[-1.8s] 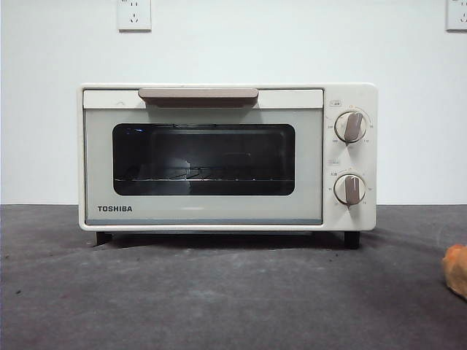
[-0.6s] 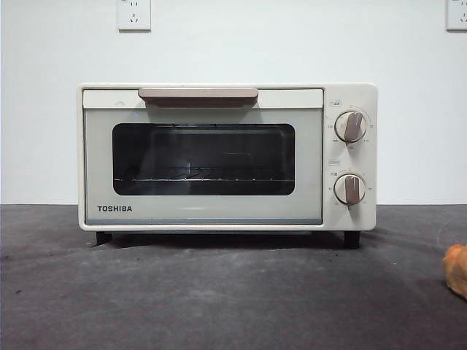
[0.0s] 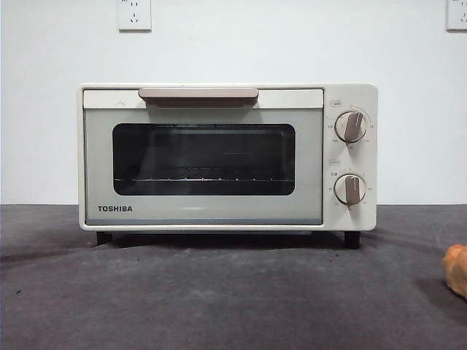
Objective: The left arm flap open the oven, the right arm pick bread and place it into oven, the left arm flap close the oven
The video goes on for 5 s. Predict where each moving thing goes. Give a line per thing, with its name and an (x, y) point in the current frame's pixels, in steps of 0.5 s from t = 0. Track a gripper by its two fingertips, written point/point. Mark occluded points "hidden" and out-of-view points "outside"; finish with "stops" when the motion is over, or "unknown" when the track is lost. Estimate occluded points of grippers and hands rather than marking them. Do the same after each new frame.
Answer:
golden bread: (460, 272) (460, 272) (460, 272) (460, 272) (460, 272) (460, 272) (460, 272) (460, 272) (460, 207) hidden hidden
left gripper: outside outside outside outside outside outside outside outside outside (148, 18)/(155, 12) (175, 65)/(182, 60)
right gripper: outside outside outside outside outside outside (463, 213)/(466, 214) (447, 283)/(466, 284) (463, 208)/(466, 212) outside outside

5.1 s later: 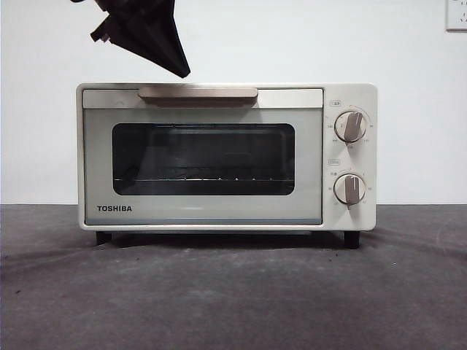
golden bread: hidden hidden hidden hidden hidden hidden hidden hidden (305, 54) (247, 117) (242, 145)
oven door with glass window: (203, 157) (203, 157) (202, 157) (198, 161) (194, 184) (190, 208) (189, 245) stops
left gripper: (182, 77)/(189, 72) (180, 87)/(187, 83) (179, 96)/(186, 92) (180, 118)/(187, 112) (158, 176)/(166, 168) (152, 216)/(160, 207) (158, 232)/(167, 223) outside outside outside outside
right gripper: outside outside outside outside outside outside outside outside (284, 36)/(313, 55) (242, 96)/(265, 115) (240, 129)/(259, 142)

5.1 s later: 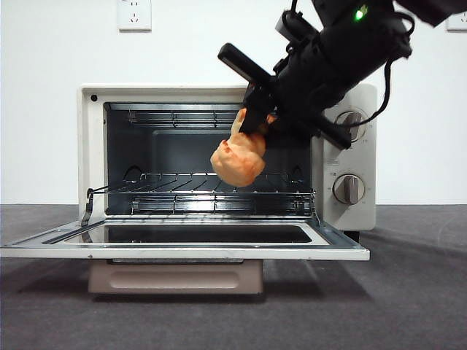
golden bread: (242, 148) (244, 151) (249, 152) (251, 151) (256, 157) (262, 166) stops
left gripper: outside outside outside outside outside outside outside (72, 42)/(81, 37) (38, 137)/(45, 131) (10, 195)/(17, 190) outside
right gripper: (240, 132)/(259, 144) (241, 136)/(262, 149) (230, 136)/(267, 155) (218, 125)/(269, 154) (218, 133)/(274, 170) (219, 135)/(282, 177) (253, 40)/(328, 91) (379, 0)/(439, 12) outside outside outside

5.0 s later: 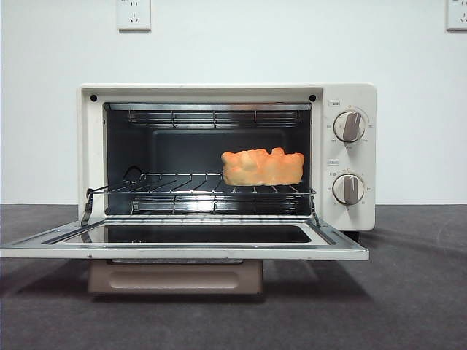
golden bread: (263, 168) (263, 168) (263, 159) (263, 155) (262, 158) (261, 162) stops
oven door with glass window: (189, 246) (189, 243) (190, 204) (197, 166) (201, 156) stops
left gripper: outside (6, 277)/(11, 270) (38, 234)/(42, 228) (69, 161)/(71, 157) (81, 106)/(82, 103) (86, 61)/(87, 58) outside outside outside outside outside

